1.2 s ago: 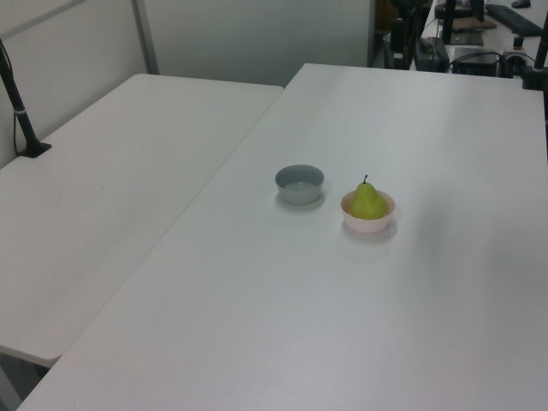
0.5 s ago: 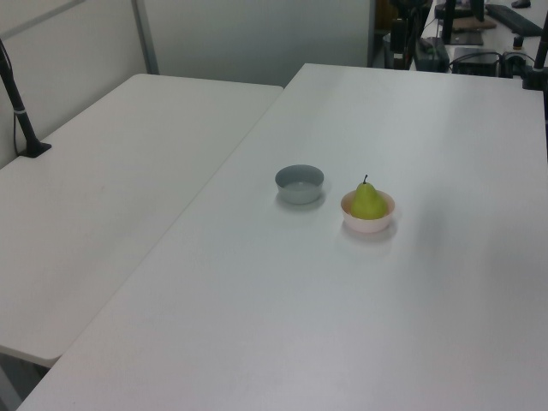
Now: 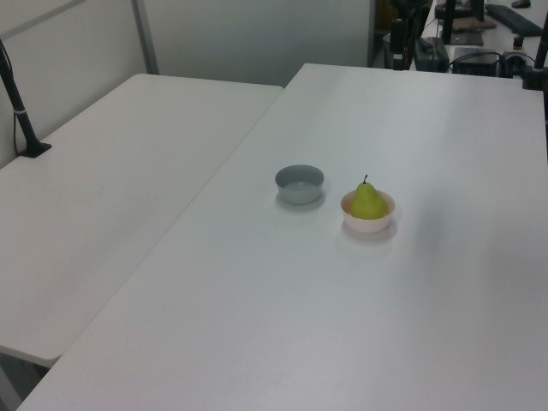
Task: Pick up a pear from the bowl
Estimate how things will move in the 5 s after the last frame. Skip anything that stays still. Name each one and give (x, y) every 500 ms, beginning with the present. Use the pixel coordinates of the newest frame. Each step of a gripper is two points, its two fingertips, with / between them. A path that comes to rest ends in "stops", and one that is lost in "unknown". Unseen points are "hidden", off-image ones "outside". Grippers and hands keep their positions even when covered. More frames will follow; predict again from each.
green pear: (368, 203) (368, 203) (368, 203) (368, 203) (368, 203) (368, 203) (368, 203) (368, 202) (368, 199) (371, 175) (377, 147)
gripper: (409, 54)/(399, 70) (397, 74)/(392, 92) (382, 119)/(379, 140) (379, 160)/(376, 183) (376, 178)/(374, 202) (372, 185)/(371, 208) (371, 190)/(370, 210) (371, 193)/(370, 210) (371, 191)/(370, 207) (376, 164)/(374, 180) (381, 138)/(377, 153)

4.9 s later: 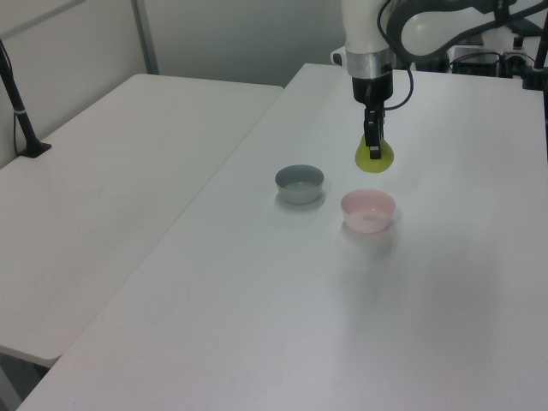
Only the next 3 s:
green pear: (374, 153) (387, 124) (383, 138) (385, 148) stops
gripper: (378, 143)/(376, 158) (392, 115)/(388, 128) (389, 129)/(385, 142) (389, 137)/(385, 151) (389, 130)/(383, 150) (380, 106)/(371, 125) (389, 90)/(380, 110)

